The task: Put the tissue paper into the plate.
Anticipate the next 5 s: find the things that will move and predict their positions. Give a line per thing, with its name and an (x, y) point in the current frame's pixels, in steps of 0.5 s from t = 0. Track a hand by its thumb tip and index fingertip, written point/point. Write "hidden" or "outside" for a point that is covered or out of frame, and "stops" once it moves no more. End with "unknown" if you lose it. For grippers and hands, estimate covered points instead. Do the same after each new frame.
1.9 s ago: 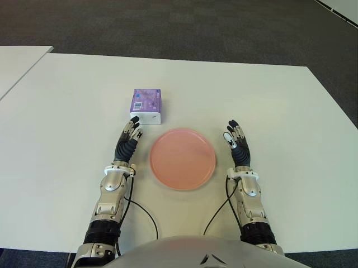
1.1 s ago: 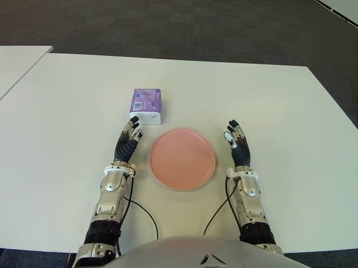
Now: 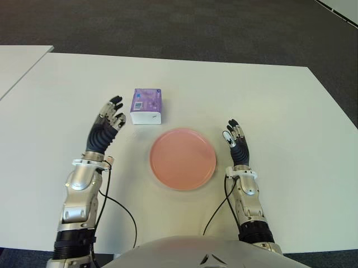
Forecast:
left robot hand: (123, 116)/(119, 97) (107, 103)/(100, 74) (115, 78)/(104, 48) (136, 70)/(130, 46) (155, 79)/(152, 60) (161, 92)/(160, 73) (162, 98)/(162, 79) (157, 99)/(158, 80) (153, 100)/(154, 82) (145, 104)/(147, 87) (145, 108)/(147, 90)
right robot hand: (224, 132)/(233, 120) (223, 131)/(232, 119) (221, 130)/(231, 119) (220, 129)/(229, 117) stops

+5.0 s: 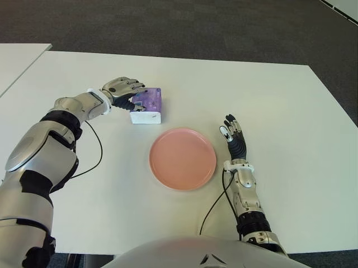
left robot hand: (145, 108)/(147, 90) (145, 111)/(147, 94) (147, 111)/(148, 95) (150, 113)/(152, 97) (152, 113)/(154, 97) (151, 108)/(154, 92) (150, 108)/(154, 91) (150, 113)/(153, 97) (150, 117)/(153, 102) stops

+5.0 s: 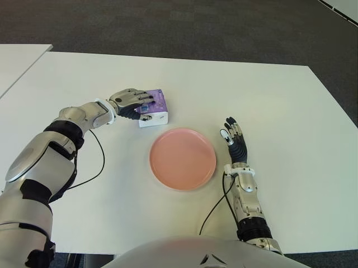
left robot hand: (151, 118)/(154, 102) (152, 118)/(155, 102) (152, 119)/(157, 101) (153, 119)/(158, 100) (155, 119)/(160, 100) (156, 119)/(161, 98) (159, 117)/(162, 96) (160, 118)/(163, 97) (161, 118)/(163, 99) (160, 119)/(162, 100) (159, 118)/(159, 99)

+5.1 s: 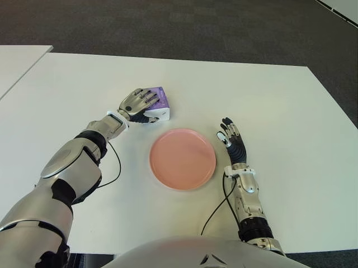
purple tissue pack: (154, 105) (153, 105) (153, 105) (153, 105) (154, 106) (154, 107) (154, 109) (153, 108) (151, 100) (149, 93) (145, 86)
left robot hand: (158, 118)/(159, 99) (159, 119)/(159, 100) (158, 120)/(159, 101) (158, 121)/(159, 101) (156, 122)/(159, 102) (155, 124)/(161, 104) (156, 124)/(161, 104) (157, 123)/(157, 101) (156, 110)/(148, 90) (156, 97)/(140, 79) (154, 90)/(134, 72)

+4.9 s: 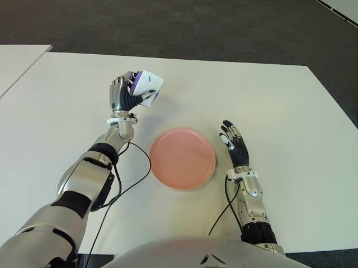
purple tissue pack: (146, 88) (139, 79) (148, 70) (173, 96) (180, 134) (177, 154) (176, 150) (181, 149) stops
left robot hand: (155, 92)/(136, 74) (149, 83)/(128, 65) (157, 78)/(137, 53) (178, 112)/(172, 82) (180, 151)/(189, 122) (177, 170)/(190, 145) (176, 168)/(189, 145) (182, 167)/(192, 145) (183, 166)/(195, 139) (184, 165)/(198, 133) (180, 159)/(197, 123)

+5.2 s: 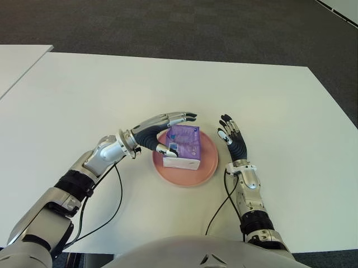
left robot hand: (177, 155)/(195, 119) (145, 98)/(172, 69) (54, 41)/(100, 19) (92, 75)/(110, 65) (130, 112)/(130, 102) (146, 121)/(140, 108) (145, 117)/(137, 104) (138, 113)/(130, 100) (139, 112)/(130, 98) (141, 113)/(131, 98) (142, 114)/(131, 99)
right robot hand: (219, 131)/(225, 115) (219, 130)/(224, 115) (222, 131)/(224, 117) (219, 131)/(223, 116) (219, 132)/(224, 117) (217, 134)/(224, 118) (216, 135)/(224, 118) (216, 135)/(225, 118) (217, 135)/(228, 117) (217, 134)/(230, 117) (219, 134)/(233, 117)

